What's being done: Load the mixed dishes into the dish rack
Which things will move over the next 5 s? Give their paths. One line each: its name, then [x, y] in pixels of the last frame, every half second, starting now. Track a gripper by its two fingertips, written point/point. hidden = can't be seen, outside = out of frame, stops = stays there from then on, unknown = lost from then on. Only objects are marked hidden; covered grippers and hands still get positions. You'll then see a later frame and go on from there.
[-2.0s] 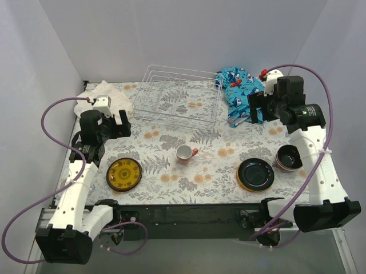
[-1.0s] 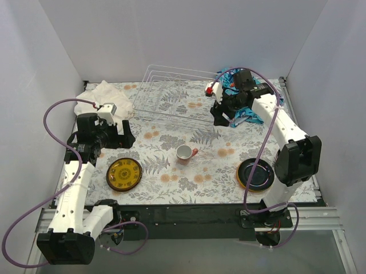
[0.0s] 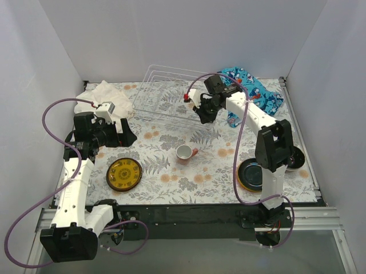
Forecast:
white wire dish rack: [178, 98] [181, 106] [183, 106] [183, 106] [183, 106] [183, 106] [183, 107] [184, 109] [190, 114] stops
pink mug: [185, 155] [185, 155] [185, 155] [185, 155] [185, 155] [182, 156] [175, 158] [169, 159] [168, 162] [172, 148] [171, 117]
robot's left gripper: [118, 137]/[137, 137] [121, 138]/[138, 138] [157, 138]/[167, 142] [176, 139]/[184, 142] [176, 144]/[184, 148] [174, 152]/[178, 154] [169, 153]/[171, 154] [160, 155]/[161, 156] [161, 159]/[163, 160] [168, 141]/[169, 143] [162, 109]/[163, 111]
robot's right gripper: [202, 123]/[202, 123] [196, 137]/[200, 131] [211, 106]/[218, 101] [223, 92]/[231, 88] [220, 92]/[227, 87] [219, 93]/[225, 88] [222, 99]/[222, 99] [225, 119]/[225, 119] [227, 131]/[227, 131] [220, 133]/[230, 132] [208, 104]/[212, 111]

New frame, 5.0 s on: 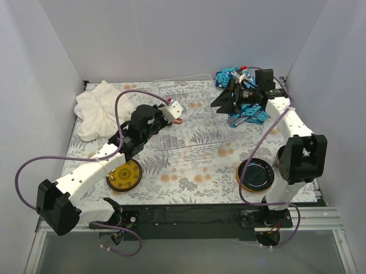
pink mug: [170, 118] [179, 103] [186, 105] [189, 104] [190, 99] [191, 93] [192, 82] [191, 75] [190, 80] [191, 86] [191, 87]
robot's left gripper: [160, 111]/[162, 113] [172, 101]/[174, 103] [179, 103]/[181, 104] [180, 104]/[181, 105] [181, 106]/[182, 108] [179, 106]/[189, 117] [169, 116]/[182, 131] [162, 128]/[175, 141] [161, 131]/[174, 145] stops
robot's right gripper: [210, 105]/[216, 111] [194, 99]/[197, 110] [184, 99]/[188, 110] [183, 101]/[186, 112] [183, 104]/[186, 114] [184, 97]/[186, 104] [190, 78]/[194, 78] [188, 75]/[194, 68] [188, 81]/[192, 72] [188, 89]/[192, 80] [189, 89]/[193, 80]

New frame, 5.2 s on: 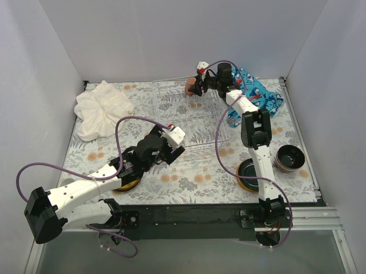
pink mug: [192, 87] [192, 90] [193, 95] stops
grey-blue mug: [68, 187] [68, 187] [68, 187] [68, 187] hidden hidden hidden hidden hidden hidden [134, 100]
robot's left gripper: [162, 133]/[176, 147] [162, 133]/[177, 148] [161, 132]/[176, 147] [154, 117]/[173, 131] [115, 121]/[135, 132] [76, 157]/[96, 163] [72, 179]/[86, 183] [74, 186]/[82, 188] [74, 192]/[76, 192] [90, 129]/[92, 130] [141, 108]/[142, 110]
robot's right gripper: [189, 89]/[193, 80] [189, 93]/[192, 84] [189, 99]/[192, 90] [190, 97]/[196, 85] [197, 96]/[204, 82] [194, 110]/[201, 100] [191, 114]/[199, 105] [189, 116]/[196, 108] [182, 111]/[190, 104] [175, 98]/[180, 98] [171, 93]/[175, 103]

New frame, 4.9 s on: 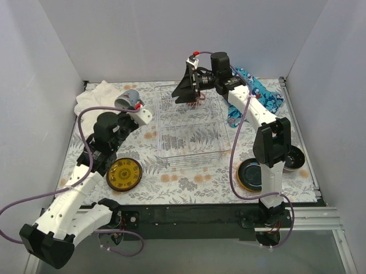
grey-blue mug: [128, 100] [151, 99] [156, 98] [159, 100] [162, 102] [162, 100] [163, 94] [164, 88] [166, 83] [166, 89] [168, 95]
robot's left gripper: [130, 109]/[131, 110] [153, 107]/[154, 109] [160, 105]/[161, 107] [162, 109]/[164, 110] [165, 110]/[166, 111] [165, 109]/[167, 110] [164, 115]/[175, 128] [154, 129]/[165, 143] [144, 135]/[155, 149] [143, 137]/[155, 151] [143, 138]/[156, 151]
robot's right gripper: [172, 95]/[175, 101] [169, 90]/[172, 101] [162, 91]/[165, 103] [160, 91]/[163, 101] [161, 92]/[163, 102] [161, 93]/[163, 100] [161, 86]/[162, 88] [165, 86]/[167, 84] [164, 82]/[167, 74] [165, 91]/[168, 83] [166, 98]/[169, 91]

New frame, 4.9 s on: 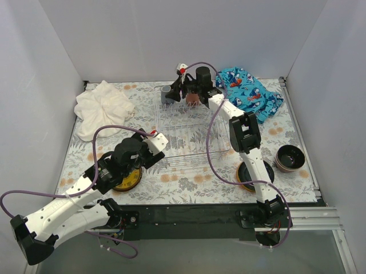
robot's left gripper: [143, 137]/[155, 151] [143, 138]/[156, 153] [143, 135]/[158, 152] [119, 109]/[140, 120] [101, 144]/[115, 151] [112, 159]/[121, 165] [113, 159]/[123, 165] [116, 155]/[126, 161] [115, 149]/[126, 155] [114, 138]/[125, 144] [119, 140]/[130, 147]
robot's right gripper: [165, 95]/[169, 88] [166, 98]/[170, 91] [166, 98]/[172, 86] [171, 91]/[179, 77] [195, 114]/[206, 101] [196, 123]/[205, 110] [191, 123]/[199, 113] [250, 139]/[265, 134] [267, 151]/[282, 149] [274, 154]/[282, 153] [278, 155]/[278, 155]

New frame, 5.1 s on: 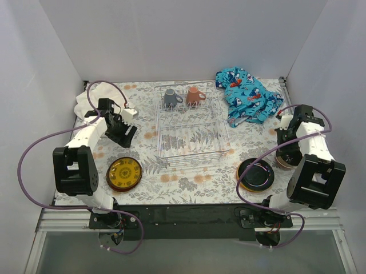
tan bowl with black interior: [289, 155] [269, 122] [210, 109] [183, 121] [177, 132] [177, 137] [184, 139] [194, 141] [198, 141] stops
robot's left gripper: [119, 139]/[130, 146] [120, 137]/[131, 143] [117, 131]/[130, 137] [114, 135]/[128, 140] [113, 139]/[127, 144] [114, 142]/[128, 147] [114, 141]/[128, 147] [116, 142]/[130, 147] [118, 138]/[133, 143] [120, 133]/[134, 137] [120, 131]/[134, 135]
robot's right gripper: [278, 155]/[278, 155] [272, 119]/[272, 119] [207, 108]/[207, 108] [184, 118]/[184, 118] [178, 129]/[178, 129] [178, 134]/[178, 134] [189, 134]/[191, 136] [214, 122]/[219, 121] [262, 150]/[270, 150] [269, 155]/[277, 154] [276, 157]/[276, 157]

